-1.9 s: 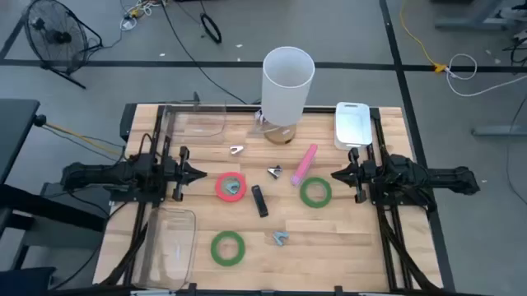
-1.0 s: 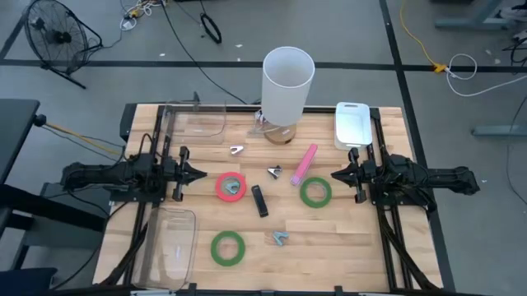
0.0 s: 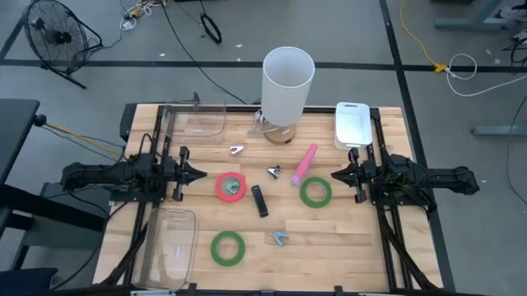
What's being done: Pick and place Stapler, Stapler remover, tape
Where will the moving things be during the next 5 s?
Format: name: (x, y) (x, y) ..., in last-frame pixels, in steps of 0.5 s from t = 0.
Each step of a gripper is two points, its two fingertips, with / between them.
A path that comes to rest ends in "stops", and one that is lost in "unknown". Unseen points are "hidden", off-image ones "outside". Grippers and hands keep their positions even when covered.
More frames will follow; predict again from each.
robot's right gripper: (331, 176)/(331, 175) (331, 176)/(331, 175) (331, 176)/(331, 175) (331, 176)/(331, 175) (340, 168)/(340, 167) (362, 156)/(361, 155) (384, 141)/(383, 140) (403, 125)/(402, 124) (397, 116)/(396, 115) (384, 114)/(384, 113) (351, 135)/(351, 134)

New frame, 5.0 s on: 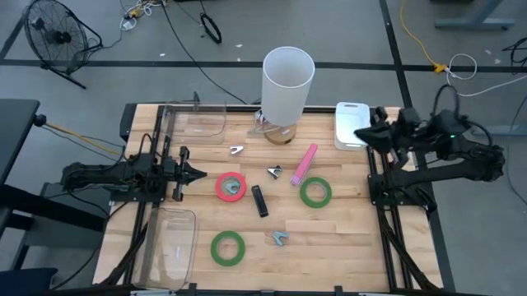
robot's right gripper: (351, 135)/(351, 134) (332, 154)/(332, 152) (325, 165)/(324, 164) (316, 169)/(316, 168) (312, 174)/(312, 173) (315, 185)/(315, 184) (317, 192)/(315, 187) (317, 198)/(314, 188) (313, 202)/(313, 188) (306, 204)/(310, 191) (304, 200)/(310, 188)

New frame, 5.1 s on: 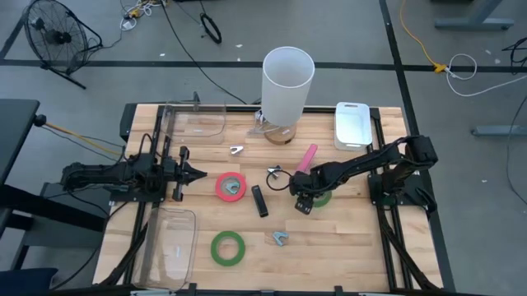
green tape roll: (315, 192) (315, 192) (315, 190) (314, 189) (316, 186) (318, 174) (325, 146) (340, 116) (359, 100) (356, 102) (353, 104)
robot's right gripper: (302, 200)/(309, 189) (301, 201)/(309, 191) (303, 200)/(309, 193) (305, 198)/(307, 196) (307, 198)/(309, 196) (308, 187)/(310, 184) (314, 154)/(316, 152) (328, 120)/(331, 119) (348, 100)/(352, 100) (350, 101)/(353, 100) (343, 103)/(347, 102)

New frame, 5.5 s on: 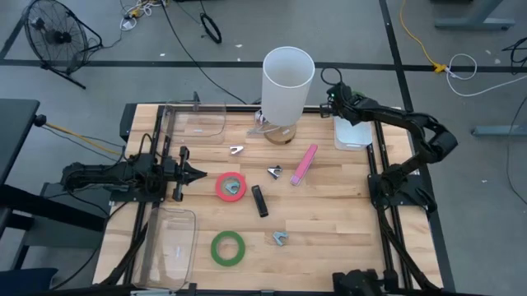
robot's right gripper: (338, 107)/(342, 106) (336, 106)/(344, 106) (339, 111)/(350, 110) (338, 107)/(349, 107) (331, 109)/(341, 106) (322, 128)/(330, 122) (312, 155)/(316, 145) (311, 180)/(306, 167) (307, 171)/(305, 157) (309, 172)/(305, 156) (296, 154)/(291, 141)

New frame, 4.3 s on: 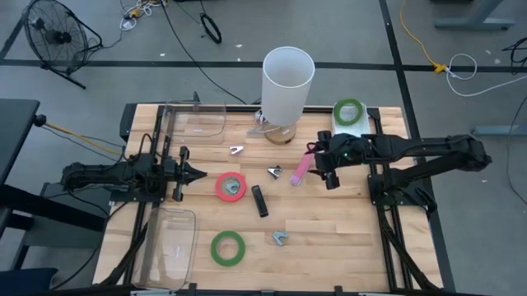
pink stapler: (304, 164) (304, 164) (304, 164) (304, 164) (304, 164) (304, 164) (304, 164) (304, 165) (304, 165) (301, 164) (290, 160)
robot's right gripper: (308, 171)/(305, 155) (304, 167)/(298, 153) (292, 157)/(286, 146) (294, 165)/(288, 152) (301, 172)/(293, 160) (304, 166)/(295, 157) (305, 171)/(296, 163) (311, 169)/(301, 160) (308, 168)/(302, 162) (310, 168)/(306, 164) (295, 164)/(292, 157)

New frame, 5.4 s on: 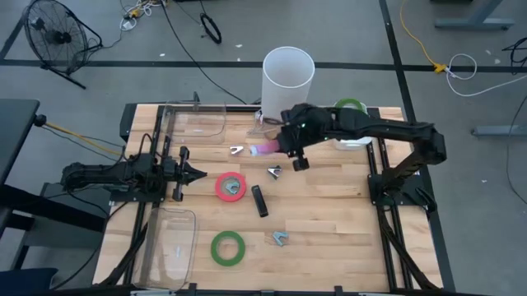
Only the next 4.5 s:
pink stapler: (271, 146) (257, 135) (252, 129) (251, 123) (250, 123) (250, 123) (253, 123) (255, 123) (254, 125) (254, 127)
robot's left gripper: (207, 175)/(207, 175) (208, 172)/(208, 172) (200, 162)/(200, 163) (185, 154)/(185, 154) (195, 135)/(192, 149) (212, 126)/(211, 148) (238, 124)/(239, 146) (248, 119)/(251, 142) (242, 111)/(247, 134) (242, 112)/(247, 136)
robot's right gripper: (276, 151)/(274, 143) (262, 143)/(261, 135) (255, 137)/(255, 128) (254, 132)/(254, 124) (254, 132)/(254, 123) (254, 132)/(254, 123) (255, 134)/(255, 125) (256, 135)/(257, 126) stops

